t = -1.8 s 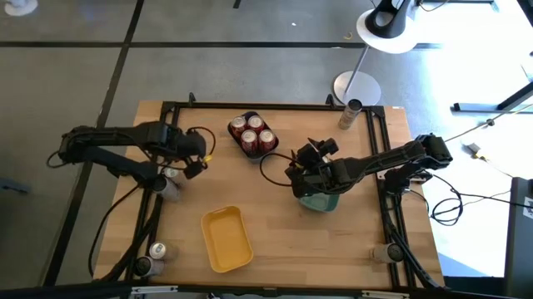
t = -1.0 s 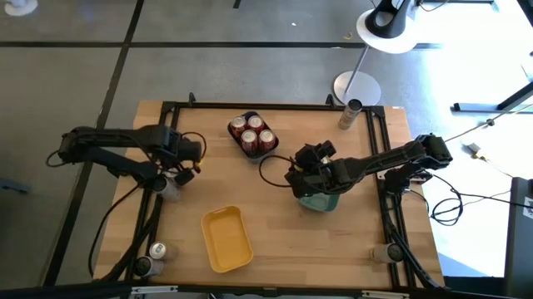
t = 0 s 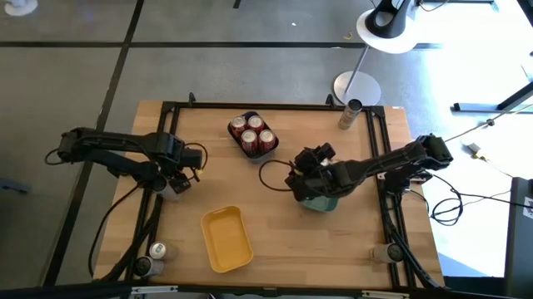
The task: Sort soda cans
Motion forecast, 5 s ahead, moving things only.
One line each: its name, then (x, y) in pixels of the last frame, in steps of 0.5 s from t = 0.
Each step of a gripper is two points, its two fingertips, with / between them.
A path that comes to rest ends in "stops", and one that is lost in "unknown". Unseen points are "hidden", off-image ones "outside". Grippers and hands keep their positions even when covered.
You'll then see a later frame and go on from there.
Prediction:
blue and silver can: hidden hidden (246, 163) (278, 173) (289, 186) (291, 179) (297, 177) (314, 179) (325, 184) (328, 188) (330, 189)
robot's left gripper: (171, 171)/(178, 181) (186, 165)/(192, 175) (234, 156)/(237, 167) (267, 160)/(268, 173) (276, 173)/(274, 186) (286, 170)/(283, 183) (300, 169)/(298, 183) (316, 173)/(315, 187) (328, 176)/(329, 188) (328, 179)/(329, 191) (329, 180)/(329, 196)
robot's right gripper: (291, 161)/(305, 149) (290, 183)/(302, 168) (298, 190)/(309, 174) (297, 200)/(305, 183) (299, 195)/(300, 194) (300, 193)/(300, 192) (302, 199)/(302, 199) (325, 205)/(325, 204) stops

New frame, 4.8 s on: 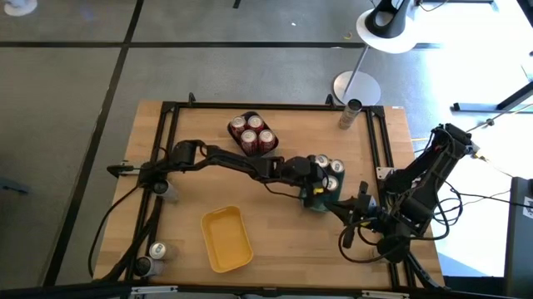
blue and silver can: (163, 251) (163, 251) (163, 251) (163, 251) (163, 251) hidden hidden hidden hidden hidden (205, 225)
robot's left gripper: (329, 179)/(329, 193) (325, 178)/(325, 194) (287, 167)/(287, 184) (234, 169)/(233, 188) (198, 218)/(201, 238) (158, 235)/(169, 250) (152, 237)/(164, 251) (155, 243)/(164, 257) (155, 238)/(164, 253) (161, 240)/(166, 252) (178, 225)/(183, 238)

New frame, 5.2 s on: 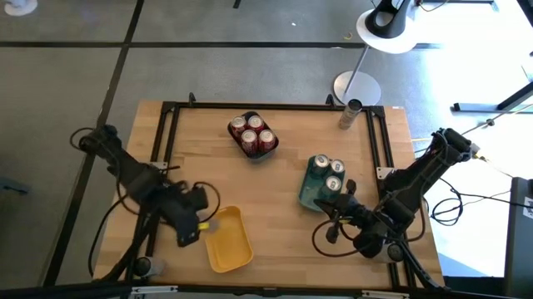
blue and silver can: (205, 225) (252, 202) (291, 185) (301, 191) (309, 185) (317, 179) stops
robot's left gripper: (196, 214)/(199, 227) (249, 184)/(250, 197) (286, 177)/(285, 189) (298, 179)/(295, 191) (316, 176)/(313, 188) (321, 170)/(320, 183) (323, 171)/(325, 183) (321, 173)/(323, 184) (320, 171)/(322, 186) (313, 163)/(315, 182) (283, 161)/(284, 181)
robot's right gripper: (314, 202)/(314, 201) (314, 195)/(315, 195) (320, 189)/(320, 188) (313, 198)/(313, 198) (312, 191)/(312, 191) (326, 189)/(326, 189) stops

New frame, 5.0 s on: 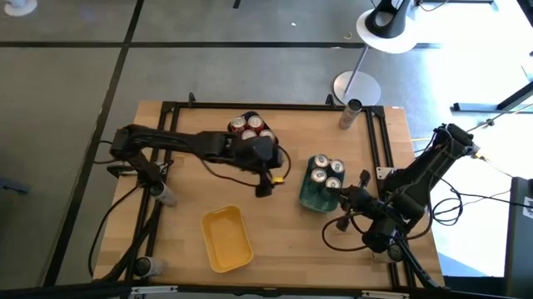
tall silver can with black top: (163, 194) (163, 194) hidden hidden (163, 194) (163, 194) (163, 194) (164, 194) (165, 195) (170, 197) (191, 196)
robot's left gripper: (283, 161)/(284, 181) (229, 178)/(234, 197) (195, 182)/(200, 202) (166, 181)/(173, 198) (159, 185)/(161, 203) (159, 185)/(163, 203) (164, 180)/(167, 199) (156, 182)/(160, 199) (156, 184)/(160, 200) (163, 190)/(167, 202) (181, 178)/(186, 191)
robot's right gripper: (327, 190)/(327, 189) (322, 168)/(322, 167) (320, 160)/(320, 160) (312, 167)/(313, 167) (310, 170)/(310, 170) (309, 170)/(310, 170) (309, 170)/(309, 170) (309, 170)/(309, 170) (308, 171)/(308, 170) (307, 171)/(307, 171) (280, 195)/(280, 194)

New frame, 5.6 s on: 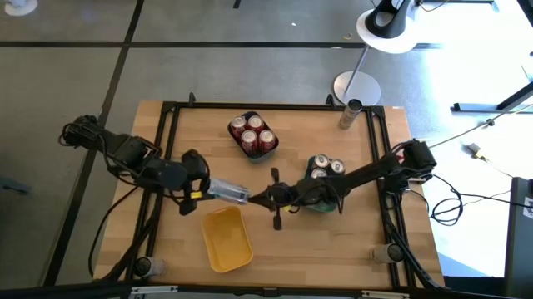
tall silver can with black top: (225, 190) (233, 190) (225, 209) (226, 213) (230, 187) (232, 173) (233, 170) (234, 168) stops
yellow plastic tray: (227, 239) (227, 239) (227, 239) (227, 239) (227, 204) (229, 187) (235, 185) stops
robot's left gripper: (214, 180)/(215, 195) (230, 178)/(230, 195) (225, 196)/(226, 211) (225, 202)/(229, 215) (229, 178)/(232, 192) (234, 166)/(237, 179) (235, 162)/(241, 174) (233, 161)/(241, 176) (228, 152)/(235, 169) (233, 163)/(234, 184) (236, 161)/(237, 184)
robot's right gripper: (248, 200)/(248, 199) (246, 202)/(246, 201) (259, 203)/(259, 202) (263, 198)/(263, 197) stops

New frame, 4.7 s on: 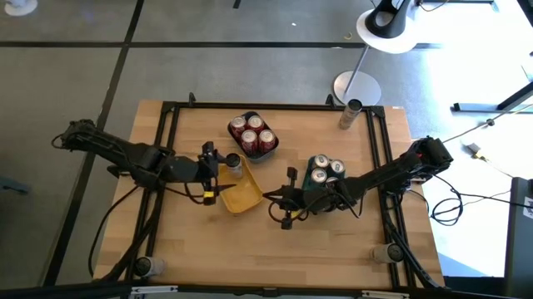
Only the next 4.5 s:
robot's left gripper: (235, 163)/(236, 183) (231, 170)/(231, 196) (207, 209)/(205, 231) (168, 235)/(171, 254) (146, 252)/(153, 271) (143, 254)/(148, 276) (147, 255)/(144, 279) (147, 256)/(147, 273) (157, 252)/(161, 268) (183, 217)/(187, 232)

